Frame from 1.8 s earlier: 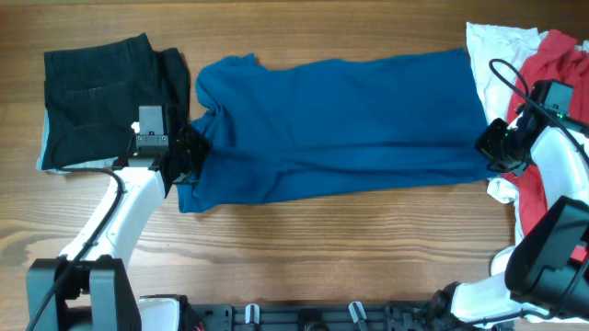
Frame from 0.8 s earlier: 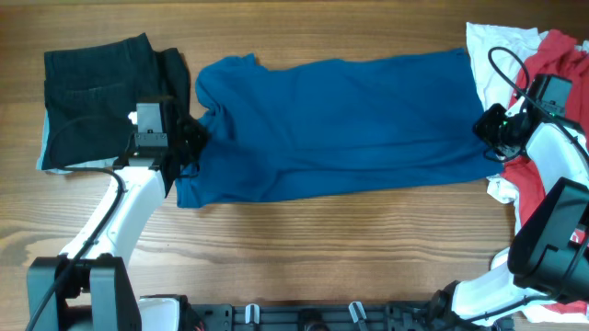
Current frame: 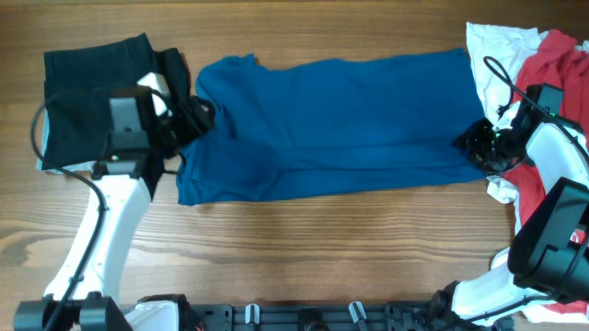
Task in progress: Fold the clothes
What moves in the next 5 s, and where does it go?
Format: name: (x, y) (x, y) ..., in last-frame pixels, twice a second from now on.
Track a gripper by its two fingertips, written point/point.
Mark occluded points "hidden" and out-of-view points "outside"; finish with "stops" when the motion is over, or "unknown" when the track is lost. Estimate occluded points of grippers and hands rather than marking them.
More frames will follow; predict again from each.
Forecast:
folded black garment: (112, 103) (112, 103) (73, 104) (68, 104) (54, 107) (50, 110) stops
robot's left gripper: (180, 121)/(209, 104) (177, 117)/(189, 110) (103, 146)/(117, 132) (128, 97)/(145, 88) (78, 113)/(94, 103) (179, 98)/(206, 89) (246, 182)/(269, 187) (254, 180)/(277, 188) (256, 186)/(258, 187) (255, 143)/(257, 143) (243, 135)/(246, 136)
robot's right gripper: (454, 145)/(468, 159) (446, 163)/(461, 177) (444, 168)/(459, 182) (443, 170)/(459, 184) (442, 173)/(458, 187) (441, 173)/(459, 190) (442, 172)/(460, 188) (444, 171)/(462, 188) (443, 172)/(462, 188) (457, 148)/(475, 164) (484, 139)/(505, 158)

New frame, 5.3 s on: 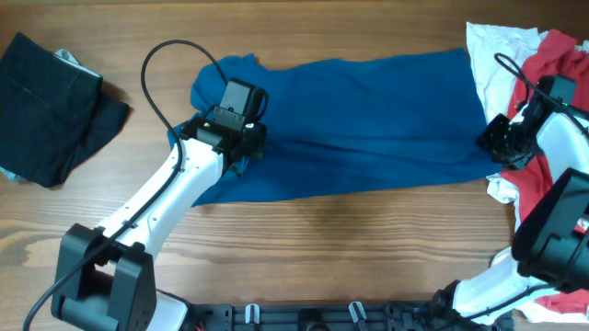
blue T-shirt: (330, 127) (330, 127) (330, 127) (330, 127) (330, 127) (330, 127) (330, 127) (330, 127) (330, 128) (334, 133) (336, 138)
robot's left gripper: (243, 135)/(246, 136) (243, 134)/(247, 134) (244, 134)/(249, 135) (254, 146)/(260, 147) (280, 163)/(286, 165) (294, 170)/(299, 172) (294, 170)/(300, 172) (294, 170)/(301, 172) (294, 171)/(300, 172) (277, 188)/(281, 188) (239, 186)/(239, 186)
robot's right gripper: (479, 143)/(494, 156) (475, 116)/(483, 123) (466, 143)/(474, 153) (475, 153)/(485, 163) (472, 150)/(481, 158) (473, 157)/(481, 165) (472, 145)/(477, 151) (470, 114)/(471, 116) (471, 151)/(479, 163) (479, 195)/(487, 204) (481, 200)/(490, 209)

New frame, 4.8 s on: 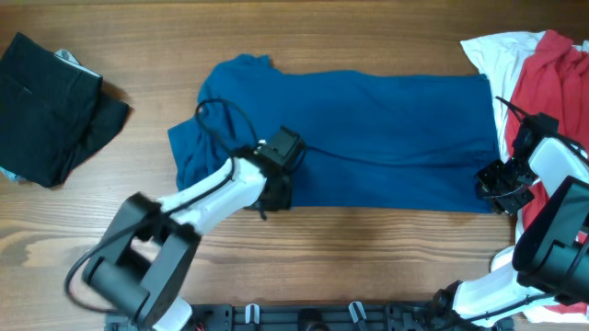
blue T-shirt: (336, 138) (336, 138) (336, 138) (336, 138) (336, 138) (337, 139) (332, 145) (329, 147) (329, 147) (327, 150) (324, 154)
robot's left gripper: (272, 201)/(272, 201) (168, 192)/(170, 190) (177, 207)/(186, 193) (188, 214)/(194, 206) (180, 199)/(189, 190) (193, 185)/(193, 185) (120, 190)/(130, 183) (137, 163)/(144, 159) (191, 183)/(198, 181) (175, 200)/(178, 196) (170, 217)/(171, 214)
robot's right gripper: (481, 200)/(489, 209) (481, 199)/(490, 209) (481, 199)/(490, 209) (481, 199)/(490, 209) (481, 199)/(491, 209) (481, 199)/(490, 209) (481, 199)/(491, 209) (480, 198)/(490, 208) (472, 183)/(482, 193) (469, 199)/(479, 210) (470, 208)/(481, 219)

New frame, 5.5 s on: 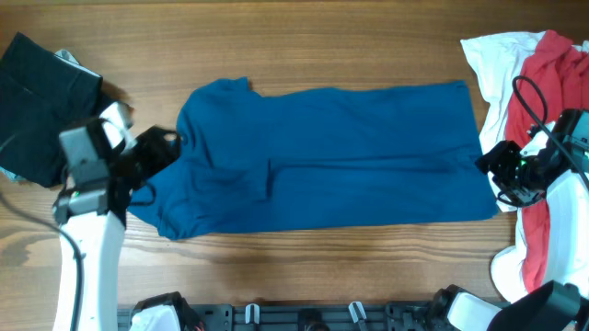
blue T-shirt: (320, 158) (320, 158) (320, 158) (320, 158) (321, 158) (322, 158) (322, 158) (322, 159) (321, 166) (318, 178) (320, 187)
robot's left gripper: (156, 148)/(178, 133) (203, 72)/(224, 59) (225, 88)/(244, 79) (228, 88)/(228, 88) (225, 64)/(225, 64) (221, 81)/(221, 81) (225, 83)/(225, 83) (223, 86)/(223, 85) (217, 91)/(217, 91) (200, 125)/(200, 125) (196, 170)/(196, 170)
robot's right gripper: (478, 163)/(497, 180) (473, 165)/(492, 182) (473, 165)/(492, 182) (473, 166)/(491, 182) (448, 108)/(475, 120) (446, 91)/(477, 103) (447, 79)/(474, 92) (456, 89)/(458, 90) (482, 95)/(487, 98) (478, 138)/(487, 142) (476, 156)/(486, 160)

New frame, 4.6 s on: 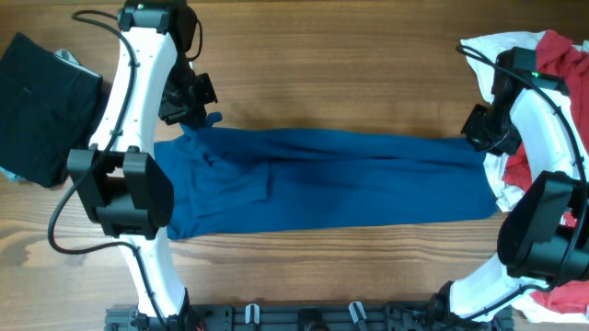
blue T-shirt: (318, 181) (320, 189) (327, 192) (328, 192) (326, 191) (323, 191) (319, 188) (306, 174) (293, 160) stops
robot's left gripper: (199, 128)/(199, 128) (193, 172)/(194, 172) (214, 208)/(214, 208) (209, 224)/(217, 222) (226, 193)/(234, 190) (238, 207)/(247, 205) (240, 210)/(249, 208) (247, 201)/(258, 197) (205, 165)/(217, 156) (192, 160)/(209, 150) (207, 175)/(225, 165)
robot's right gripper: (477, 145)/(486, 149) (476, 156)/(486, 160) (491, 162)/(501, 166) (468, 174)/(482, 180) (462, 176)/(479, 184) (437, 162)/(458, 170) (436, 155)/(458, 165) (445, 140)/(467, 152) (414, 143)/(437, 153) (446, 133)/(478, 147) (426, 167)/(460, 173)

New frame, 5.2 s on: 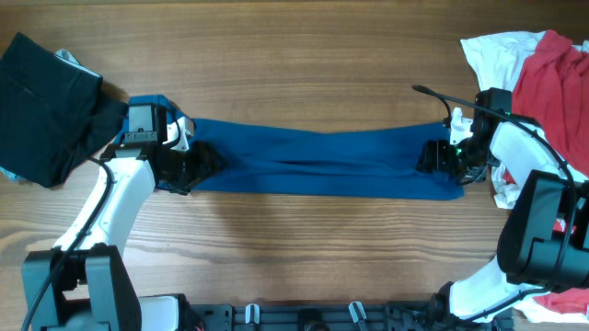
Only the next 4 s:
blue T-shirt: (290, 158) (289, 158) (322, 162) (294, 156) (287, 156) stops
robot's right gripper: (419, 168)/(452, 173) (430, 172)/(436, 173) (479, 166)/(480, 166) (403, 139)/(405, 139) (348, 158)/(352, 157) (325, 169)/(341, 165) (366, 162)/(381, 163) (308, 162)/(322, 161) (328, 164)/(343, 162)

